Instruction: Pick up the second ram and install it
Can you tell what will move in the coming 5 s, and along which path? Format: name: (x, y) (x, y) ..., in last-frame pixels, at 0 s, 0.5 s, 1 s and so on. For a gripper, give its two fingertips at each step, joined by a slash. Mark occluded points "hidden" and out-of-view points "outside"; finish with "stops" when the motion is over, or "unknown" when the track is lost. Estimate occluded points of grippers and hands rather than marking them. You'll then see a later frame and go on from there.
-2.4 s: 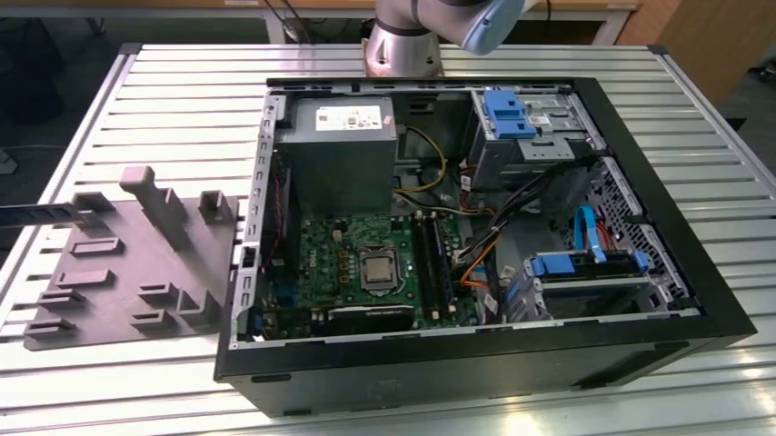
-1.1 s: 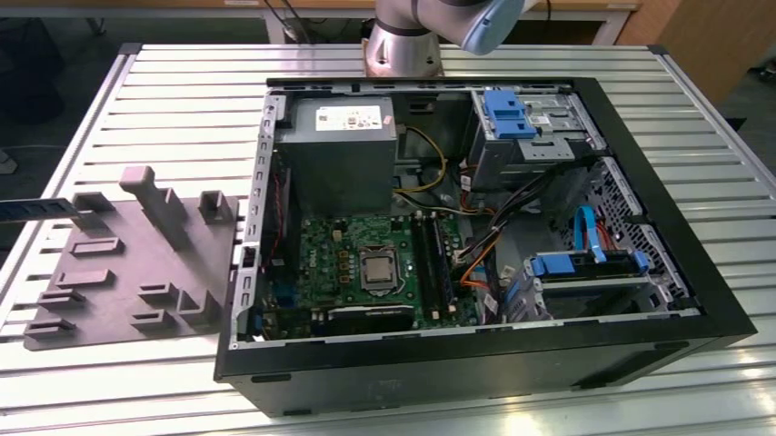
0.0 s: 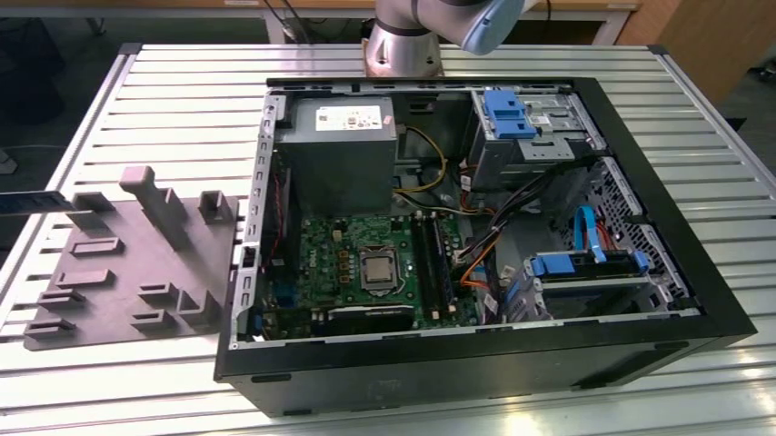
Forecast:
RAM stick: (0, 203) (0, 199) (0, 195) (0, 190) (0, 186) stops

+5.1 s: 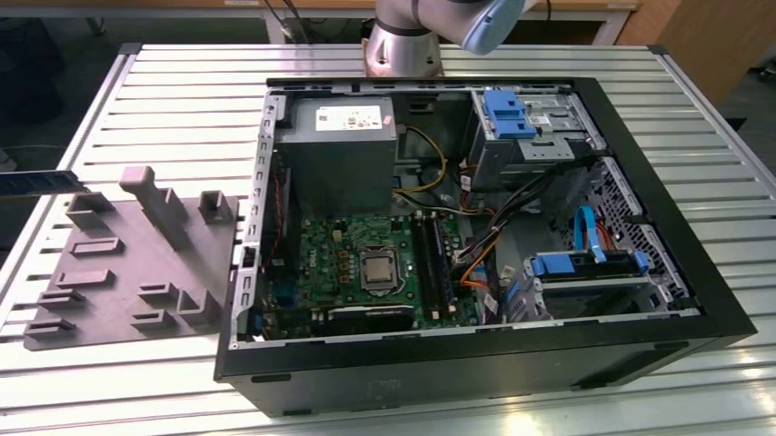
RAM stick: (0, 184) (2, 183) (5, 183) (11, 183) (17, 182) (23, 182) (31, 182) (41, 182) (50, 181) (58, 180) (64, 180)
gripper: outside outside outside outside (3, 186)/(2, 187) (10, 185)/(9, 187) (17, 185)/(17, 186) (28, 184)/(27, 186) (38, 184)/(37, 185) (46, 183)/(45, 185) (52, 183)/(52, 184)

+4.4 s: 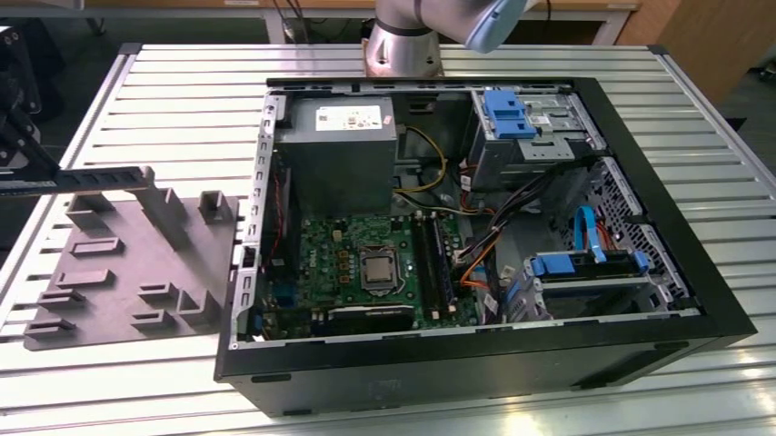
RAM stick: (57, 180) (63, 180) (69, 180) (75, 180) (81, 179) (89, 179) (96, 179) (103, 178) (110, 178) (117, 177) (125, 177)
gripper: (44, 183)/(44, 185) (51, 183)/(50, 184) (57, 182)/(56, 184) (63, 182)/(62, 183) (70, 182)/(69, 183) (77, 181)/(77, 183) (84, 181)/(84, 182) (92, 181)/(91, 182) (99, 181)/(99, 182) (107, 180)/(106, 182) (114, 180)/(114, 181)

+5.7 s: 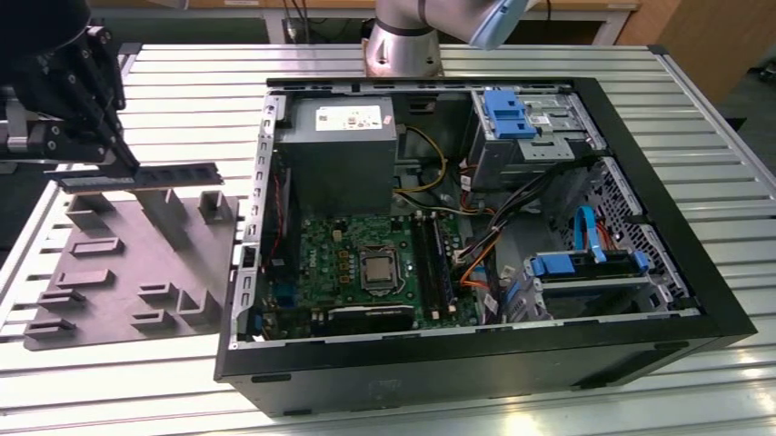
RAM stick: (135, 177) (142, 176) (150, 176) (158, 176) (163, 176) (169, 176) (174, 176) (178, 175) (181, 175) (185, 175) (188, 174)
gripper: (125, 179)/(125, 181) (133, 179)/(133, 181) (141, 179)/(140, 180) (148, 178)/(148, 180) (155, 178)/(154, 179) (161, 178)/(160, 179) (165, 177)/(165, 179) (169, 177)/(169, 178) (173, 177)/(173, 178) (176, 177)/(176, 178) (179, 176)/(179, 178)

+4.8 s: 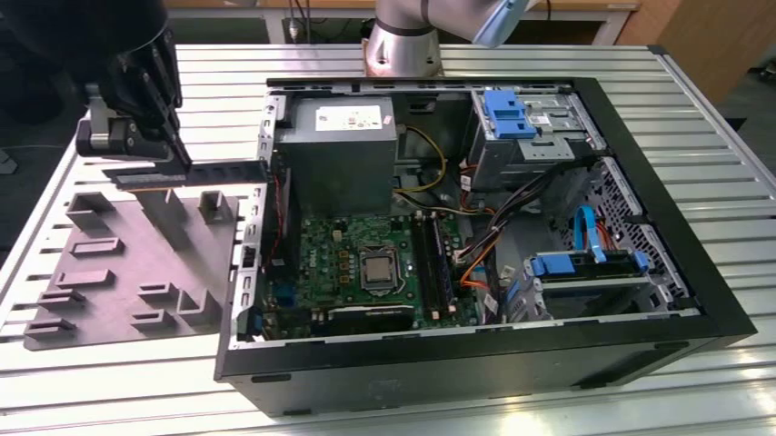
RAM stick: (187, 174) (191, 174) (195, 174) (200, 174) (204, 174) (208, 174) (212, 173) (216, 173) (221, 173) (225, 173) (230, 172)
gripper: (178, 176)/(178, 178) (182, 176)/(182, 177) (186, 176)/(186, 177) (190, 176)/(190, 177) (195, 175)/(195, 177) (199, 175)/(199, 176) (203, 175)/(203, 176) (207, 175)/(207, 176) (212, 174)/(212, 176) (217, 174)/(216, 175) (221, 174)/(220, 175)

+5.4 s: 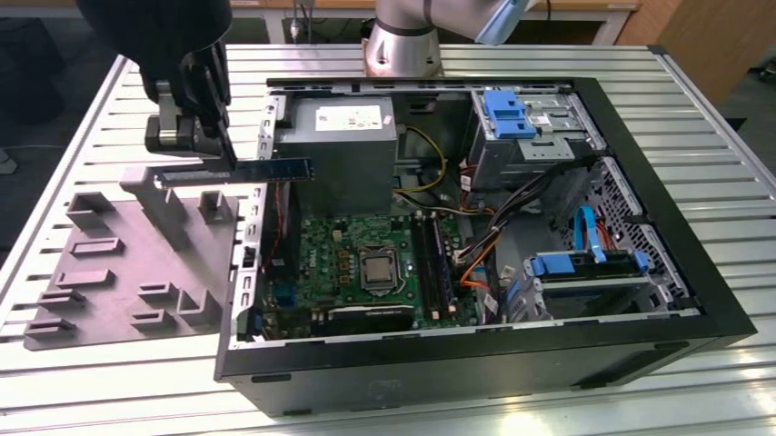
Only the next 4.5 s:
RAM stick: (234, 172) (237, 172) (242, 172) (249, 171) (256, 171) (261, 171) (266, 170) (270, 170) (274, 170) (278, 170)
gripper: (223, 174)/(223, 175) (227, 173)/(227, 175) (232, 173)/(232, 174) (239, 173)/(239, 174) (247, 172)/(246, 174) (253, 172)/(253, 173) (258, 171)/(257, 173) (261, 171)/(261, 172) (266, 171)/(265, 172) (269, 170)/(269, 172)

